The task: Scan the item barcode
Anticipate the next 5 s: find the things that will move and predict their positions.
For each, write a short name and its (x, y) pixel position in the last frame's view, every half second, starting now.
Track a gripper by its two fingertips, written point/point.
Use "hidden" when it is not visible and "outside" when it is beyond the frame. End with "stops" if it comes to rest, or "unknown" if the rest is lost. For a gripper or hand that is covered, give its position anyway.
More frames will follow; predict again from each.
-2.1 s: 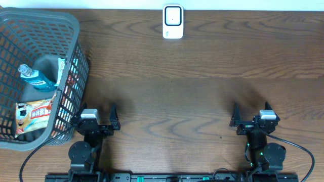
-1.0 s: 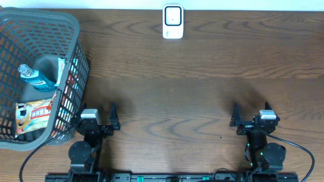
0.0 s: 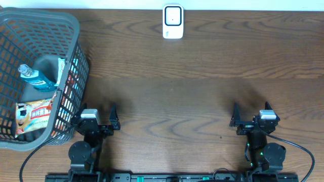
robot's left gripper: (87, 104)/(114, 104) (87, 104)/(114, 104) (87, 104)/(114, 104) (91, 106)/(117, 107) (86, 103)/(114, 105) (94, 104)/(121, 109) (95, 105)/(121, 109) (90, 106)/(118, 109) (89, 106)/(116, 107) (84, 104)/(112, 103) (76, 98)/(107, 96)

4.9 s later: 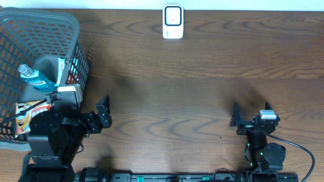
robot's left gripper: (77, 99)/(107, 97) (75, 98)/(106, 96) (72, 99)/(103, 95) (70, 96)/(101, 90) (68, 95)/(99, 89) (65, 95)/(96, 88) (60, 91)/(93, 84) (52, 76)/(87, 67) (27, 58)/(56, 38) (11, 68)/(36, 43) (16, 69)/(39, 44)

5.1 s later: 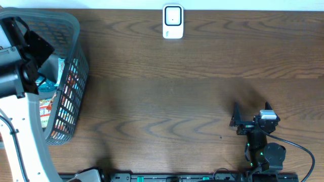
teal mouthwash bottle: (37, 79) (37, 79) (37, 79) (37, 79) (37, 79) (37, 79) (37, 79) (38, 78) (32, 72) (31, 54) (132, 53)
robot's left gripper: (15, 70)/(37, 45) (6, 78)/(21, 49) (7, 80)/(22, 51) (8, 81)/(23, 52) (10, 85)/(24, 56) (11, 88)/(22, 60) (23, 87)/(33, 63) (33, 83)/(36, 73) (25, 76)/(28, 66) (13, 58)/(15, 45) (124, 56)/(134, 52)

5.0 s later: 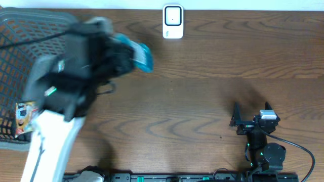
teal mouthwash bottle: (132, 53) (172, 75) (187, 77) (191, 83) (195, 87) stops
robot's left gripper: (124, 56)/(134, 52) (171, 71)/(180, 75) (185, 69)/(193, 75) (192, 73)/(197, 80) (192, 80)/(196, 88) (189, 75)/(197, 90) (186, 53)/(199, 76) (69, 22)/(106, 17) outside/(8, 33) (16, 85)/(39, 68) (40, 101)/(60, 85)

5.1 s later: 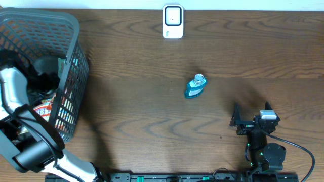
red candy bar: (61, 93) (56, 92) (52, 89) (47, 91) (44, 93) (44, 93) (45, 93) (29, 76) (20, 53) (37, 40) (136, 69)
yellow snack bag: (38, 116) (38, 116) (38, 116) (38, 116) (38, 116) (39, 114) (40, 109) (43, 105) stops
robot's left gripper: (45, 101)/(65, 87) (59, 93)/(66, 90) (57, 91)/(58, 91) (10, 53)/(11, 52) (15, 84)/(34, 61) (44, 106)/(51, 84) (48, 100)/(49, 99) (32, 83)/(33, 82) (24, 76)/(25, 74) (38, 29)/(39, 28) (146, 81)/(147, 81)

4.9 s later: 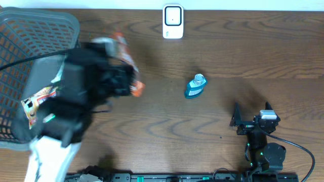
red candy bar: (128, 64) (171, 93) (172, 99) (171, 102) stops
yellow snack bag: (44, 104) (44, 104) (44, 104) (44, 104) hidden (44, 104) (44, 104) (44, 104) (44, 103) (38, 93) (16, 58)
robot's left gripper: (134, 72)/(136, 72) (170, 97)/(171, 97) (162, 102)/(178, 102) (115, 55)/(144, 49) (20, 58)/(45, 34) (32, 112)/(28, 85) (47, 118)/(39, 95) (58, 117)/(51, 97) (52, 102)/(52, 101) (40, 97)/(40, 95) (12, 39)/(13, 37)

